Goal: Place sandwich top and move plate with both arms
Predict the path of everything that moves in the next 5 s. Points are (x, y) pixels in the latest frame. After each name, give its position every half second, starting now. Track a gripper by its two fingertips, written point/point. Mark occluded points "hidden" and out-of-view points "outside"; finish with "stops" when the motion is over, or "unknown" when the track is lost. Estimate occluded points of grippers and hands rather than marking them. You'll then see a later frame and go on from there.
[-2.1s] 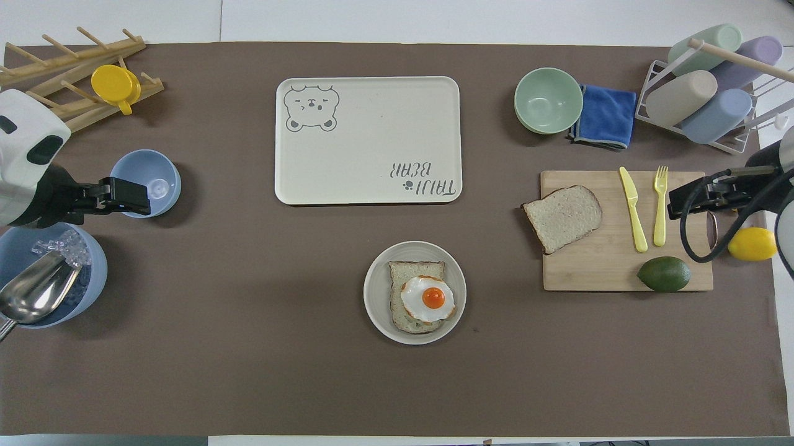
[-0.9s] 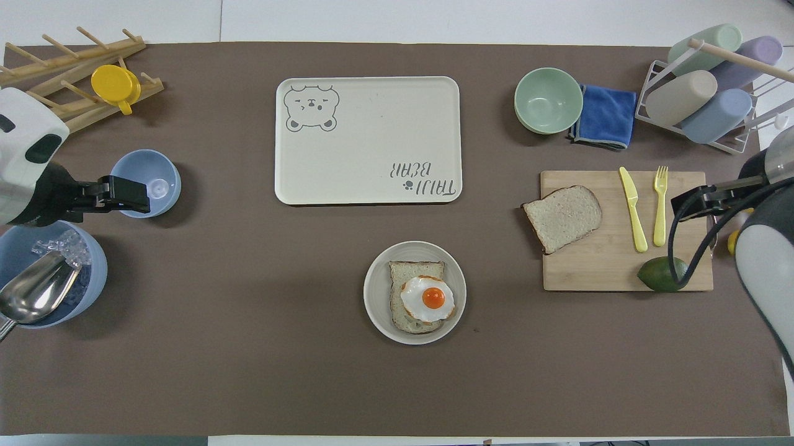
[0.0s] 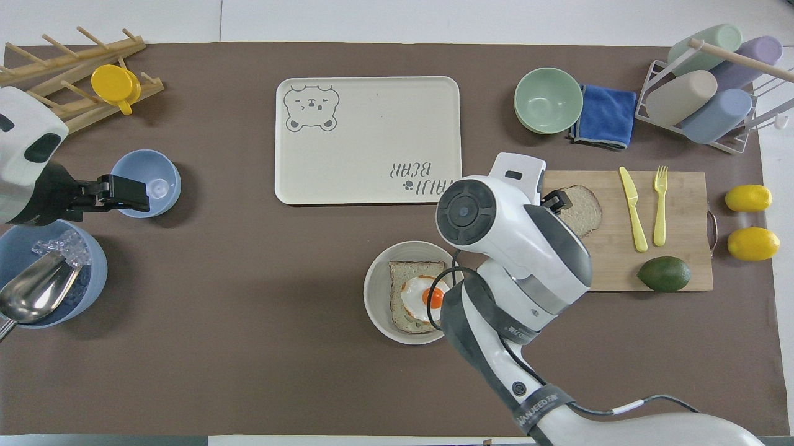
plain bread slice: (563, 218) (563, 218) (563, 218) (563, 218) (563, 218) (571, 215) (607, 216) (614, 239) (482, 266) (445, 278) (429, 284)
robot's right gripper: (545, 211)/(504, 235) (549, 215)/(510, 236) (557, 215)/(519, 234) (557, 220)/(527, 236) (554, 224)/(533, 234) (553, 224)/(548, 226) (617, 211)/(612, 214) (602, 252)/(596, 254) (470, 275)/(465, 277) (413, 296)/(409, 297) (418, 289)/(414, 291)

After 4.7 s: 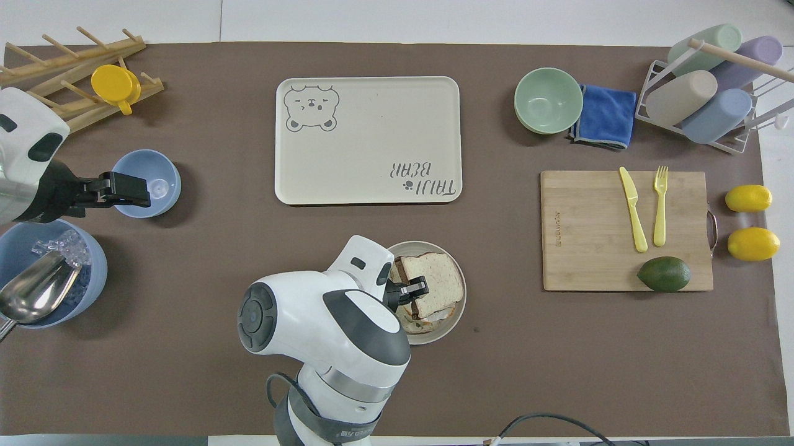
plain bread slice: (431, 284) (428, 285) (427, 287) (418, 289) (412, 292) stops
robot's left gripper: (143, 198)/(80, 208) (147, 200)/(86, 210) (152, 201)/(93, 211) (152, 201)/(93, 211) (161, 202)/(103, 212) (242, 225)/(192, 232) (312, 253)/(265, 259) (343, 267)/(298, 270) (365, 290)/(323, 292) (371, 293)/(336, 299) (377, 297)/(347, 303)
robot's right gripper: (418, 291)/(415, 292) (416, 291)/(412, 292) (407, 298)/(401, 299) (407, 302)/(374, 311) (482, 242)/(428, 246) (625, 224)/(560, 227) (775, 223)/(704, 231) outside/(725, 219) (709, 210)/(645, 219) (716, 234)/(652, 241) (722, 232)/(658, 238)

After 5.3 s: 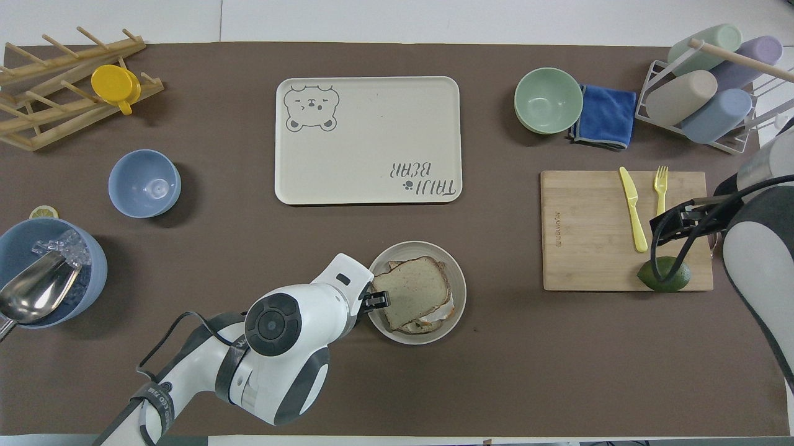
plain bread slice: (411, 292) (409, 296) (412, 296) (413, 296) (411, 295) (408, 294) (403, 278) (393, 244) (371, 187) (365, 158) (368, 153)
round white plate: (414, 292) (414, 292) (414, 292) (414, 292) (413, 291) (411, 289) (405, 273) (394, 241) (373, 185) (368, 156) (371, 151)
bread slice with fried egg: (419, 296) (419, 296) (419, 296) (419, 296) (417, 295) (414, 293) (409, 278) (398, 246) (377, 190) (371, 161) (373, 155)
robot's left gripper: (380, 296)/(353, 302) (379, 294)/(351, 301) (374, 291)/(346, 296) (370, 290)/(349, 294) (366, 291)/(358, 292) (364, 291)/(362, 291) (364, 285)/(362, 286) (346, 251)/(344, 252) (319, 193)/(317, 193) (318, 162)/(316, 163) (323, 155)/(321, 156)
robot's right gripper: (726, 229)/(663, 234) (755, 211)/(689, 212) (746, 209)/(680, 211) stops

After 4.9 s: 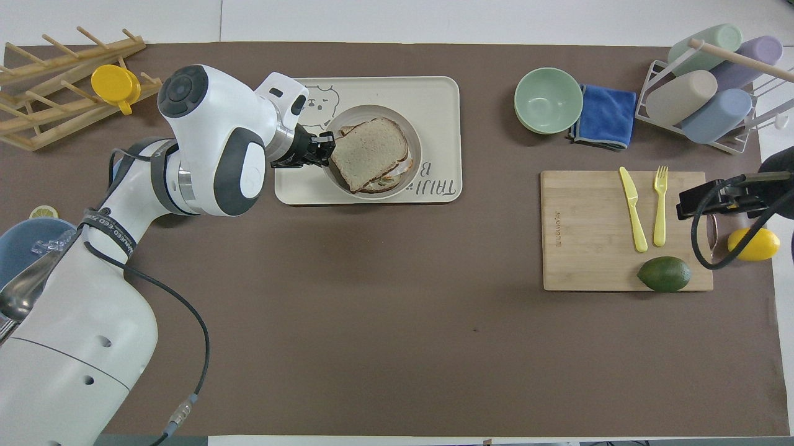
robot's left gripper: (323, 158)/(321, 158) (324, 152)/(322, 153) (324, 151)/(322, 152) (328, 148)/(313, 152) (326, 138)/(292, 147) (297, 125)/(258, 136) (244, 130)/(198, 140) (177, 147)/(122, 153) (123, 191)/(56, 193) (130, 225)/(61, 225) (131, 222)/(64, 222)

